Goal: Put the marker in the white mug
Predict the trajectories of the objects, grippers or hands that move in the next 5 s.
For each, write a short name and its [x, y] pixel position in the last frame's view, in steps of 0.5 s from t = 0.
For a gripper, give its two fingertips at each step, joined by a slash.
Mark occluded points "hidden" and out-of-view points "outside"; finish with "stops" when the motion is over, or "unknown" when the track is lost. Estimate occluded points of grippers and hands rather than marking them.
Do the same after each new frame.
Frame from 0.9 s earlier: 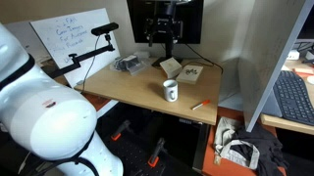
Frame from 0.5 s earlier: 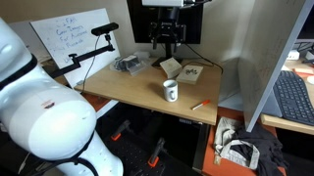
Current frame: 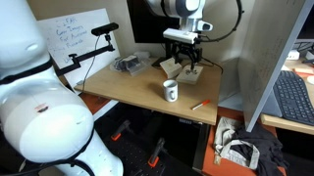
marker with orange cap: [201, 105] [201, 105] [201, 105] [201, 105] [201, 105] [200, 103] [198, 95] [193, 83] [184, 80] [175, 77] [170, 75]
gripper: [192, 68]/[177, 63] [198, 89]/[187, 82] [204, 99]/[193, 92] [208, 103]/[199, 97] [207, 105]/[200, 100] [205, 103]/[203, 102] [202, 93]/[199, 92] [195, 80]/[192, 80] [183, 77]/[180, 77] [174, 72]/[172, 72] [165, 70]/[163, 71]

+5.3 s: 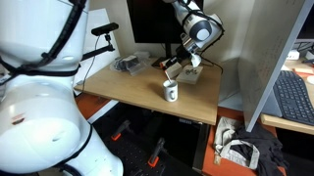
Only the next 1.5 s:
marker with orange cap: [166, 73] [167, 77] [169, 83] [170, 89]

